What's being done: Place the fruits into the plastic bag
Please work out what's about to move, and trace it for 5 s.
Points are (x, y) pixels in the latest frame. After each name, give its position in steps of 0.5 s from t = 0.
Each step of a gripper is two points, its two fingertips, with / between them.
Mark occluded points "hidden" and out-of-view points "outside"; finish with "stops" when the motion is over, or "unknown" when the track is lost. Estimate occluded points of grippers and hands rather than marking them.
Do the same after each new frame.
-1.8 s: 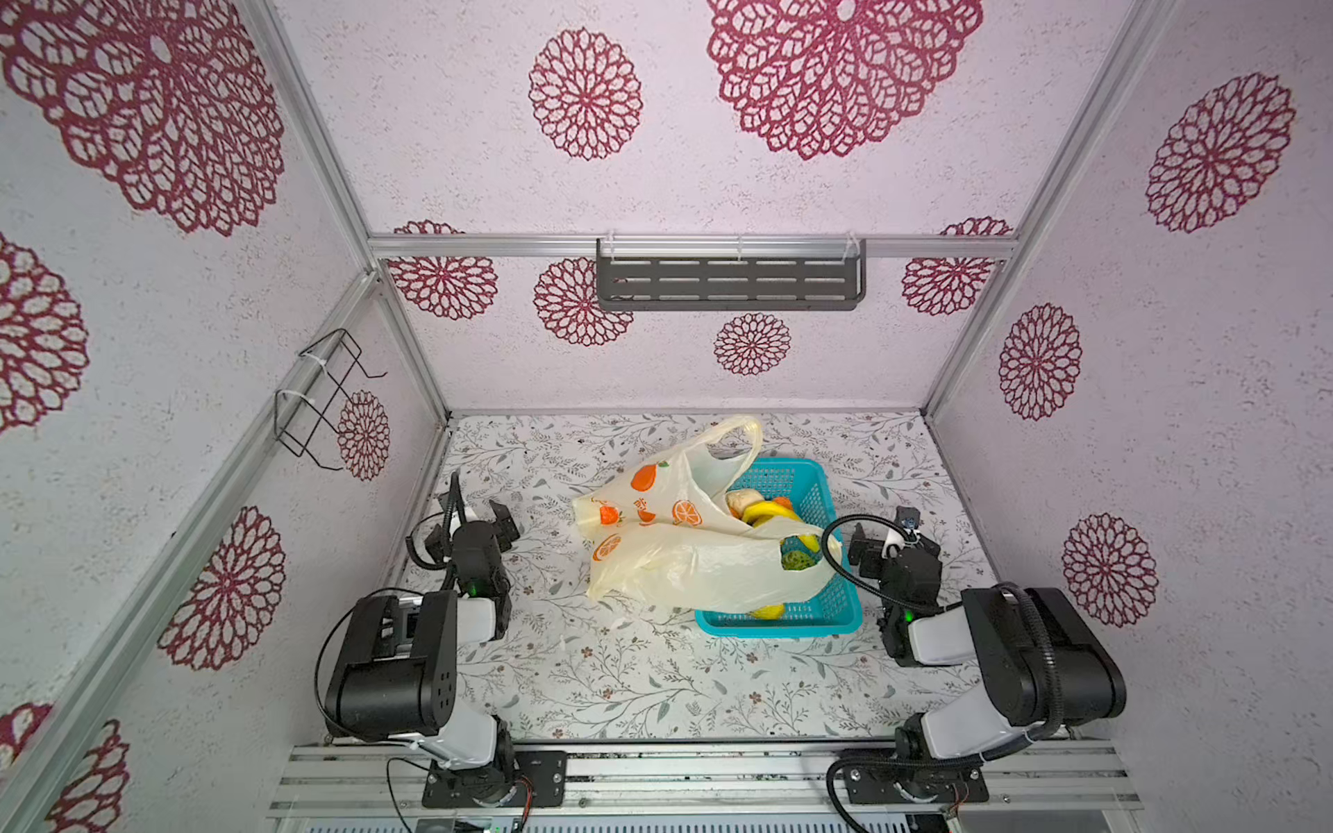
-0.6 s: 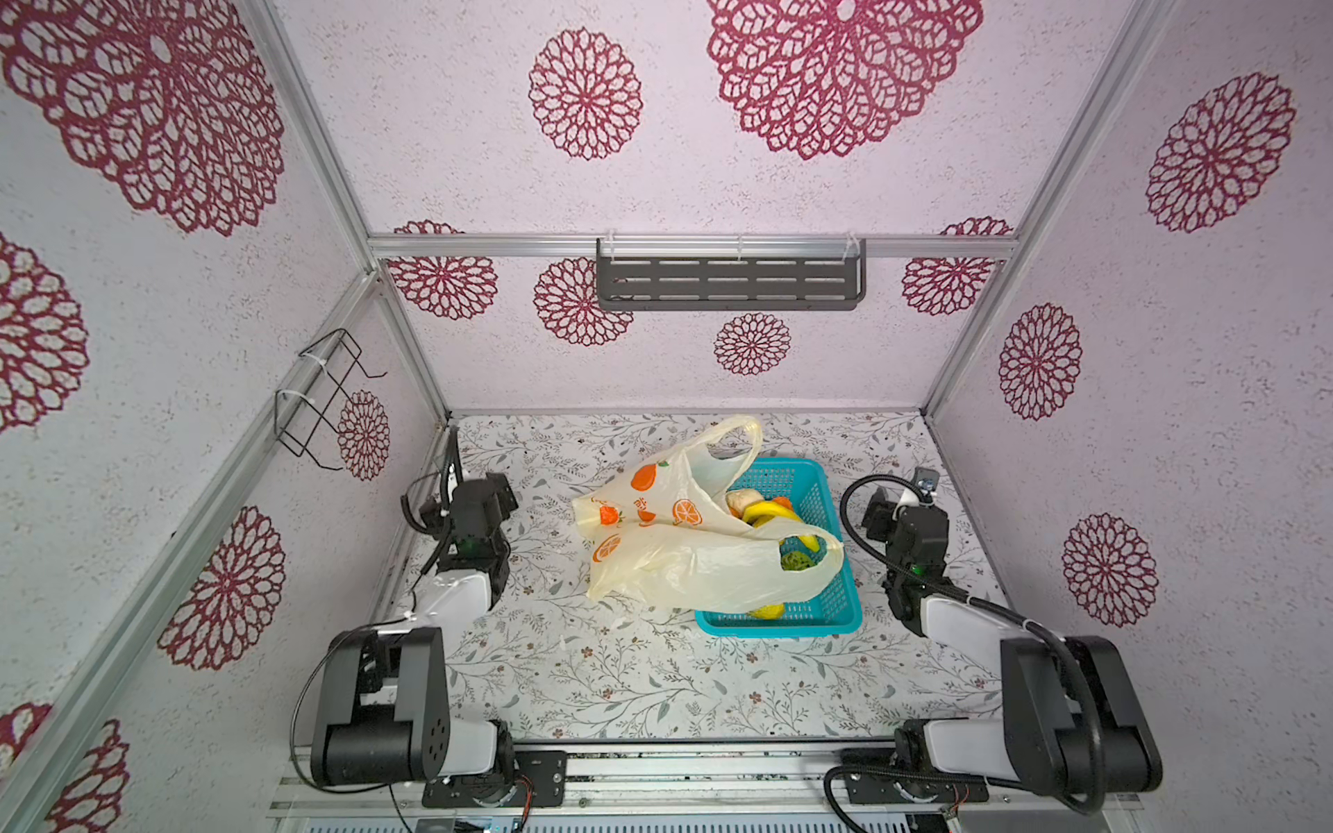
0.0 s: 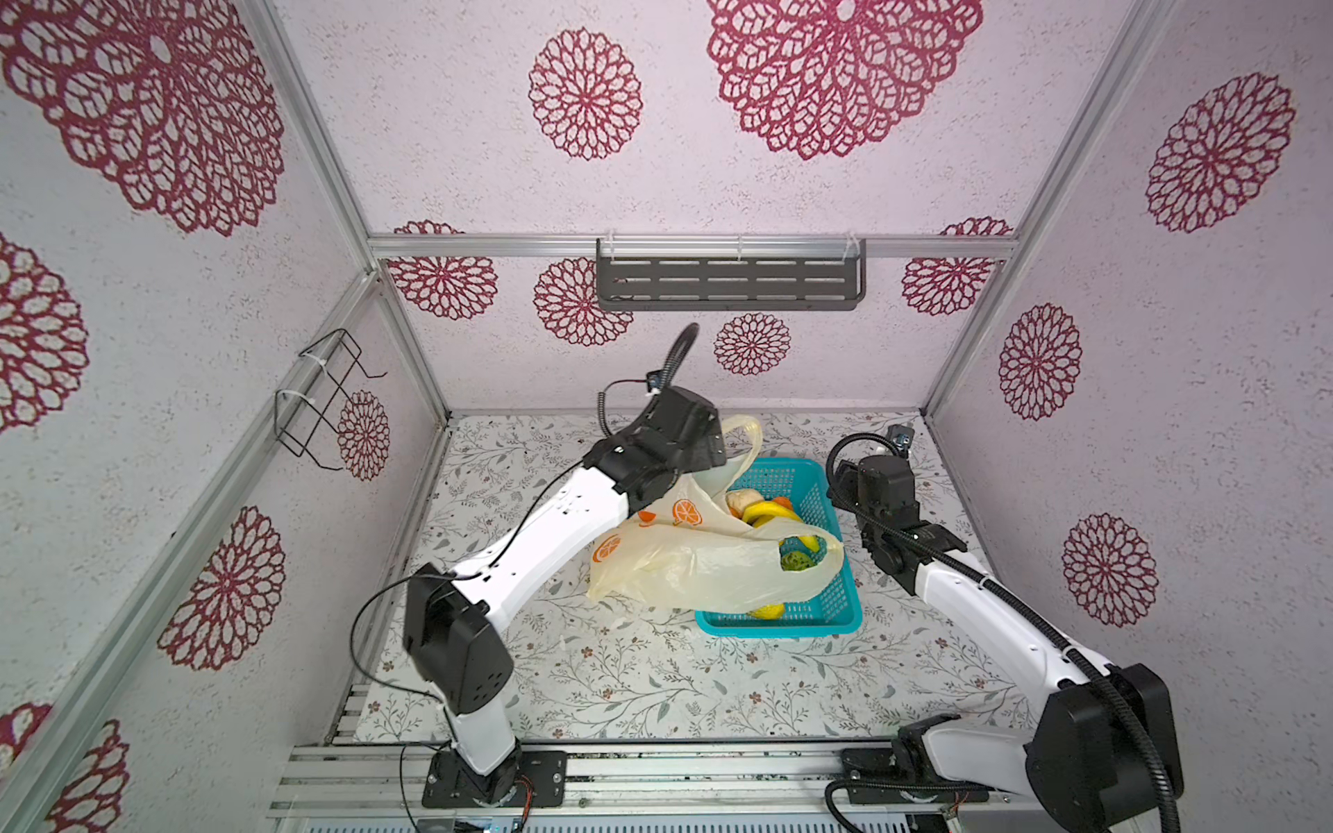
cream plastic bag with orange prints: (689, 531) (692, 537) (684, 548) (672, 558) (657, 565) (644, 568) stops
green spotted fruit: (798, 562) (798, 562) (798, 567) (796, 573) (794, 577) (788, 561) (745, 540) (680, 551) (660, 556) hidden hidden
robot's left gripper: (654, 445)/(710, 434) (687, 505)/(698, 505) (652, 493)/(654, 492) (650, 492)/(652, 492) (645, 493)/(647, 493) (635, 484)/(636, 484) (634, 486)/(635, 485) (643, 485)/(644, 484) (655, 491)/(656, 490) stops
robot's right gripper: (842, 466)/(881, 479) (826, 477)/(865, 487) (812, 487)/(850, 496) (779, 551)/(818, 554) (772, 565)/(810, 565) (781, 538)/(804, 538) (742, 524)/(761, 520) (653, 533)/(668, 524) (631, 540)/(652, 530) (669, 502)/(694, 487) (757, 484)/(795, 486)

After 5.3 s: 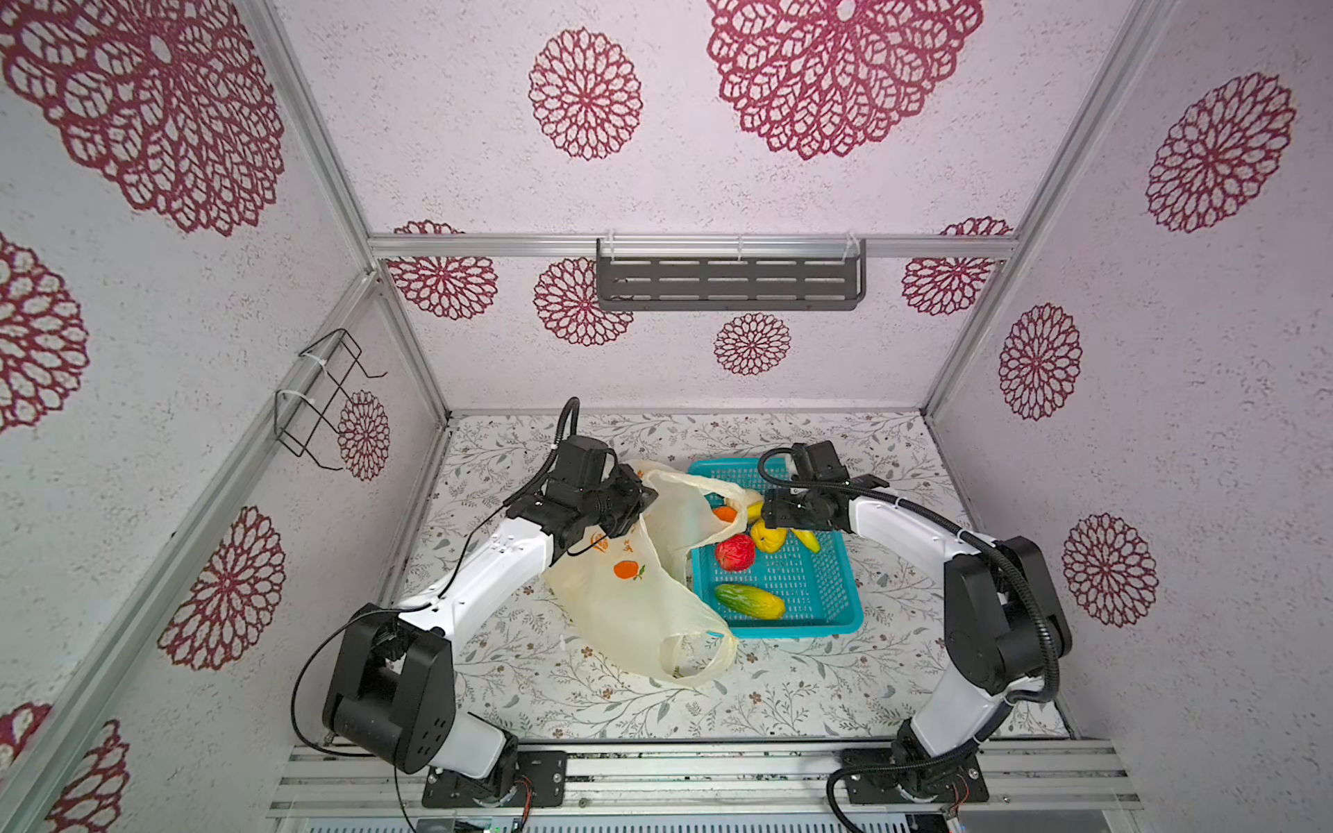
yellow banana: (785, 523) (777, 539) (777, 525) (743, 511) (688, 549) (675, 537) hidden hidden hidden (660, 564) (660, 564)
robot's right gripper: (764, 513)/(802, 515) (764, 532)/(788, 538) (777, 523)/(786, 526) (718, 500)/(726, 495) (690, 549)/(697, 546) (662, 535)/(670, 531) (629, 551)/(650, 538) (670, 518)/(696, 500) (769, 497)/(806, 500) (742, 532)/(777, 543) (744, 536)/(765, 544)

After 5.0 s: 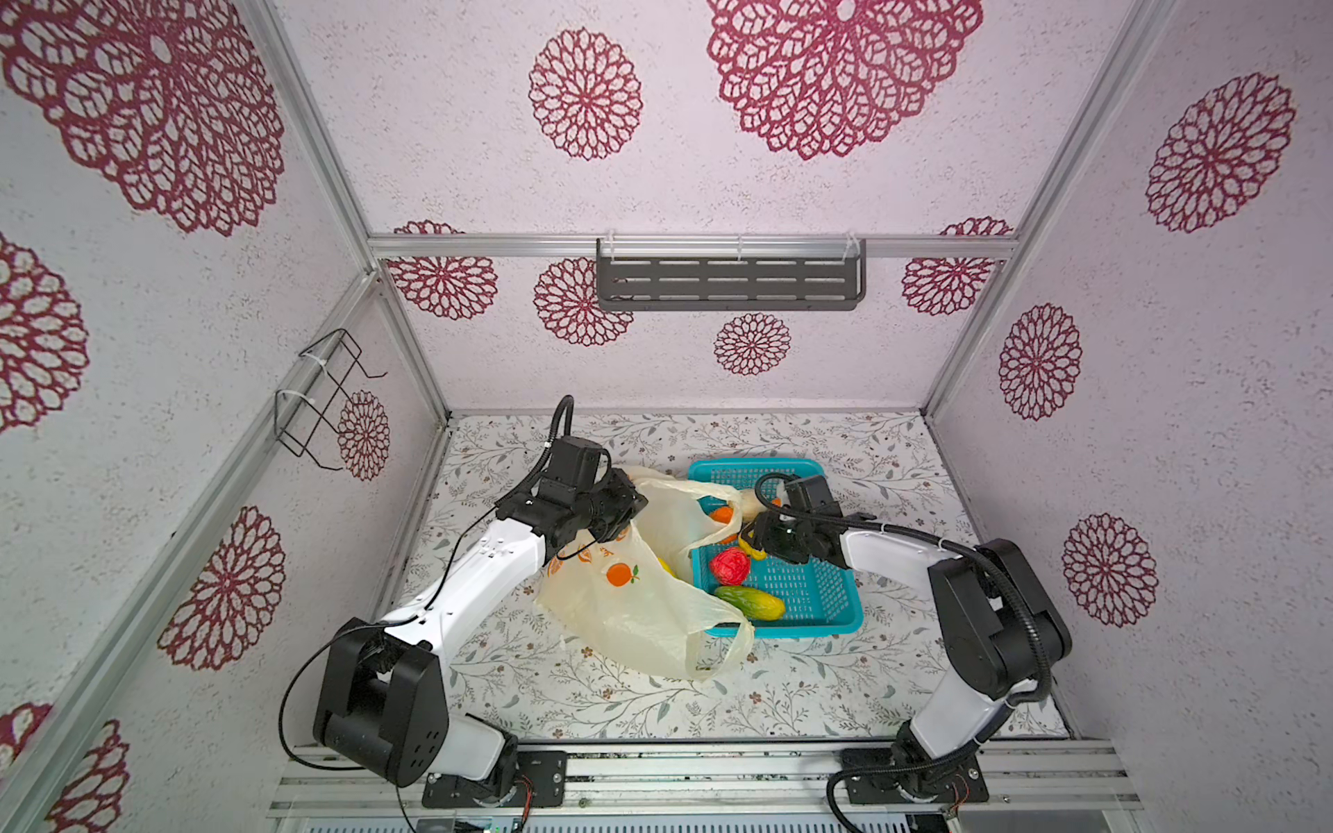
cream plastic bag with orange prints: (639, 573) (639, 573) (637, 573) (639, 571) (638, 571) (639, 573) (639, 567) (637, 551) (634, 556) (652, 544) (654, 539)
yellow banana: (660, 564) (660, 564) (660, 564) hidden hidden hidden (654, 563) (631, 555) (612, 566) hidden hidden
round yellow fruit: (752, 541) (746, 487) (671, 527) hidden hidden hidden hidden (618, 530) stops
robot's left gripper: (645, 502)/(646, 500) (645, 502)/(646, 500) (643, 504)/(644, 502) (647, 495)/(648, 494) (648, 498)/(649, 496) (646, 503)/(647, 502) (640, 504)/(641, 503) (593, 508)/(594, 506) (593, 509)/(594, 508) (628, 503)/(629, 502) (632, 494)/(633, 492)
robot's right gripper: (745, 535)/(766, 543) (732, 475)/(753, 471) (662, 536)/(679, 526) (630, 531)/(660, 519) (670, 495)/(700, 476) (716, 512)/(751, 506) (710, 500)/(711, 500) (672, 464)/(673, 464) (673, 424)/(674, 423) (693, 439)/(709, 440) (757, 468)/(794, 469)

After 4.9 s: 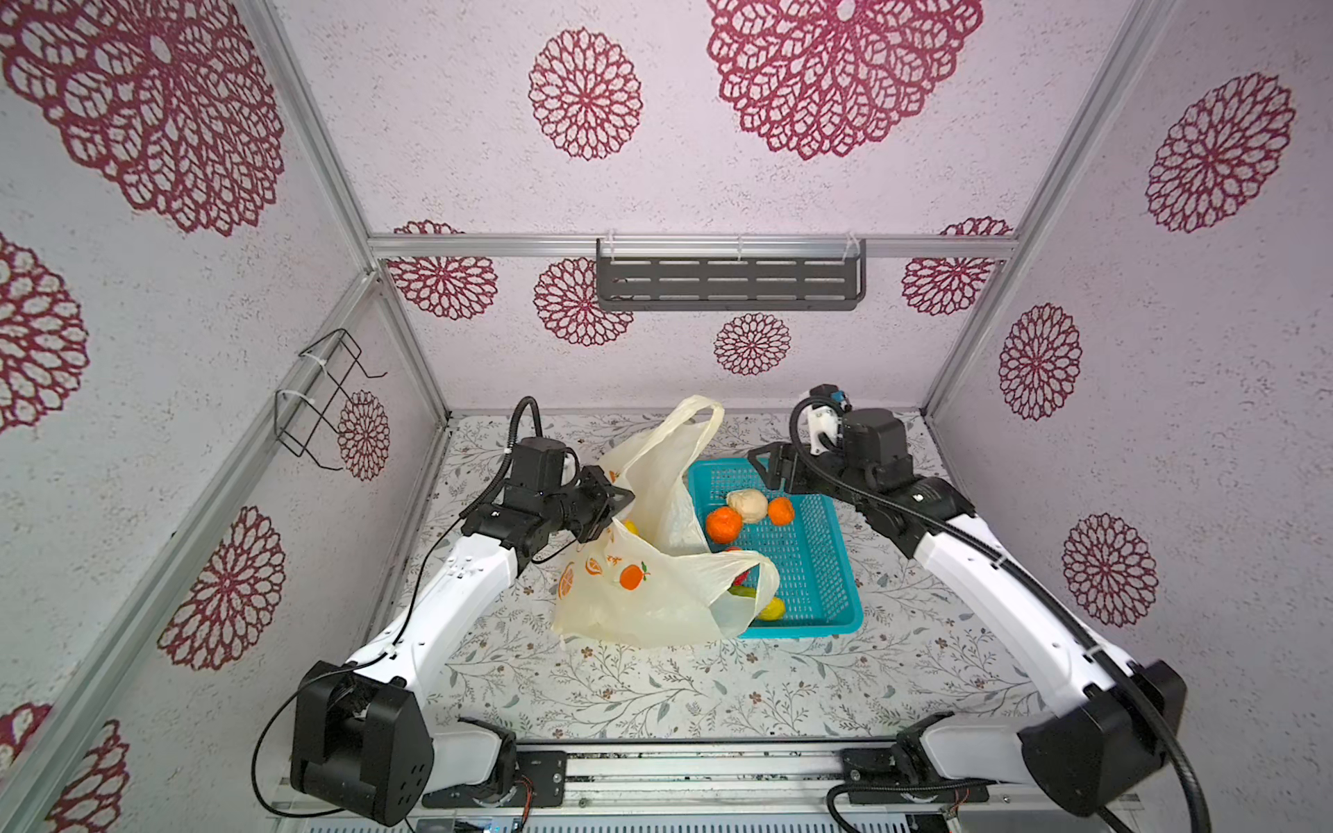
red fruit: (731, 569) (733, 571) (737, 554) (729, 526) (689, 504) hidden hidden hidden hidden hidden hidden
green-yellow papaya: (750, 602) (750, 602) (750, 602) (750, 602) (750, 602) (750, 602) (750, 602) (749, 604) (748, 594) (760, 531) (693, 510)
robot's right gripper: (748, 456)/(785, 457) (731, 548)/(769, 548) (710, 560)/(742, 559) (727, 506)/(749, 504) (662, 519)/(679, 510) (636, 551)/(665, 534) (716, 491)/(753, 484) (745, 569)/(783, 572) (727, 618)/(758, 611) (747, 540)/(768, 538) (667, 538)/(681, 531)

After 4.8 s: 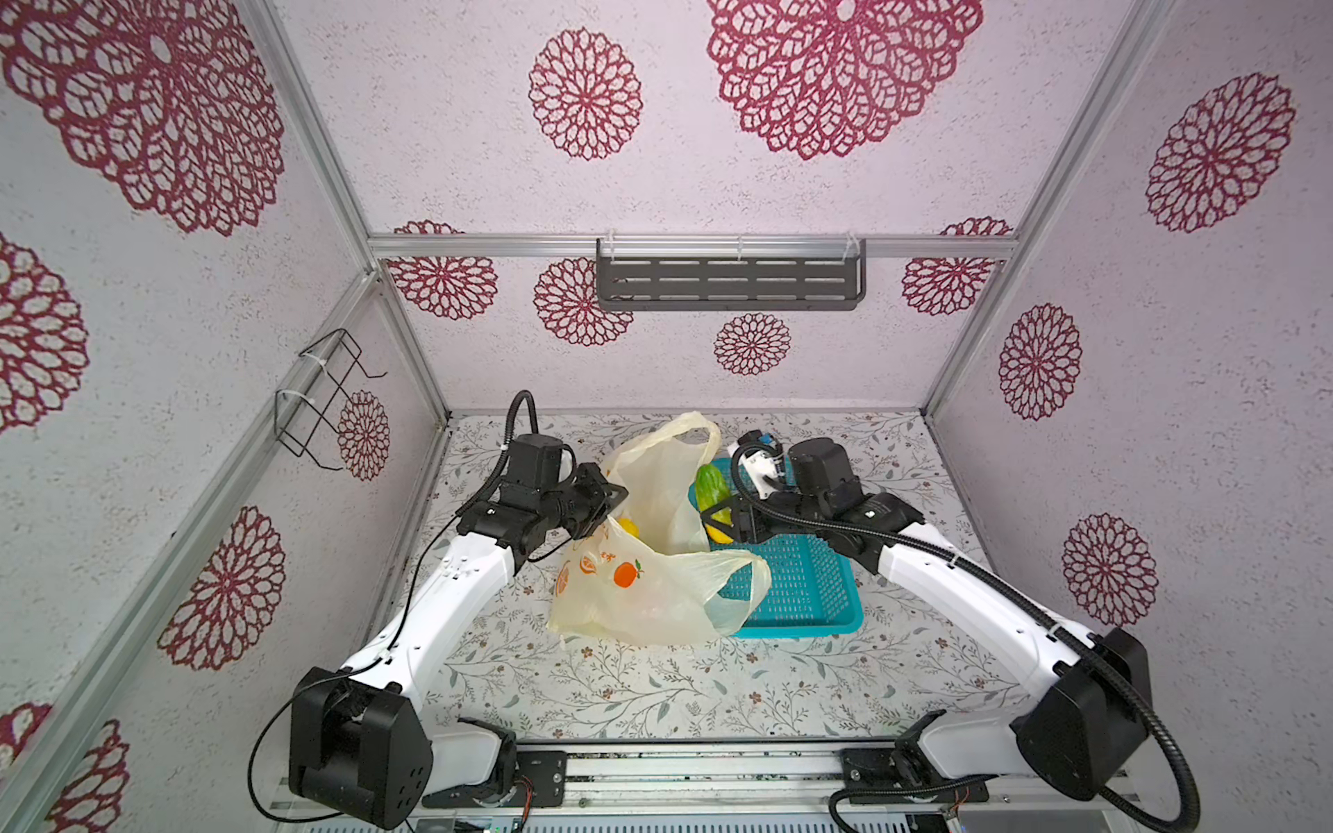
green-yellow papaya: (714, 504) (661, 520) hidden hidden hidden hidden hidden hidden hidden hidden hidden
small orange fruit: hidden hidden hidden (781, 510) (781, 510) (780, 511) (779, 512) (759, 508) (667, 555) hidden hidden
robot's right gripper: (703, 518)/(719, 512) (647, 541)/(662, 535) (644, 537)/(670, 522) (755, 499)/(790, 497) (771, 480)/(806, 490) (770, 502)/(799, 509) (773, 502)/(788, 505) (757, 496)/(769, 499) (650, 557)/(659, 550) (664, 537)/(691, 518) (756, 478)/(791, 483)

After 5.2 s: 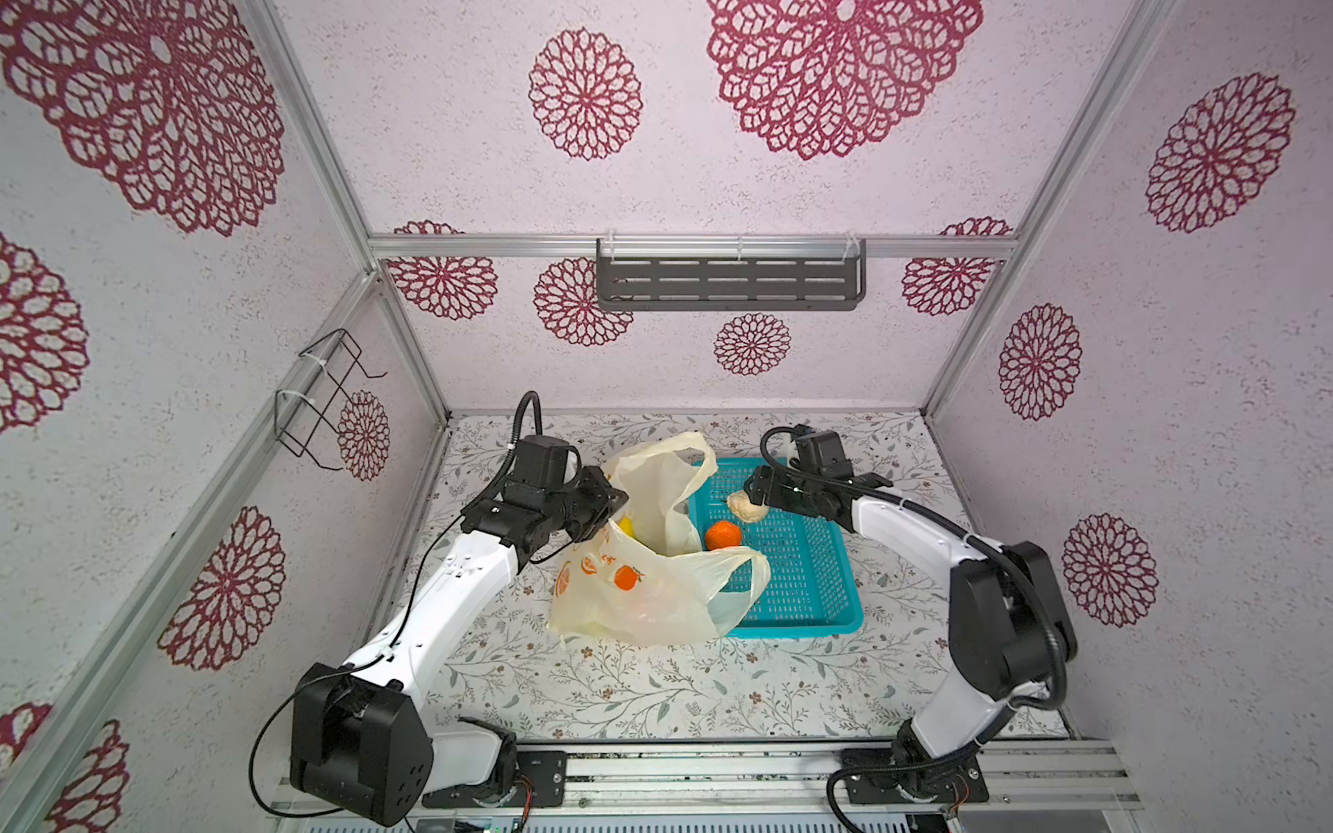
beige fruit: (746, 504) (748, 504) (752, 504) (728, 526) (683, 564) hidden hidden hidden hidden hidden hidden
large orange: (723, 537) (723, 537) (723, 537) (723, 537) hidden (723, 537) (723, 537) (723, 537) (724, 539) (732, 534) (679, 539)
robot's right gripper: (746, 486)/(784, 495) (736, 493)/(770, 507) (744, 501)/(764, 510) (749, 496)/(768, 498) (662, 569)/(676, 558) (627, 552)/(655, 531) (702, 515)/(741, 497) (730, 515)/(768, 522) (705, 534)/(738, 540) (722, 522)/(747, 525) (645, 546)/(663, 534)

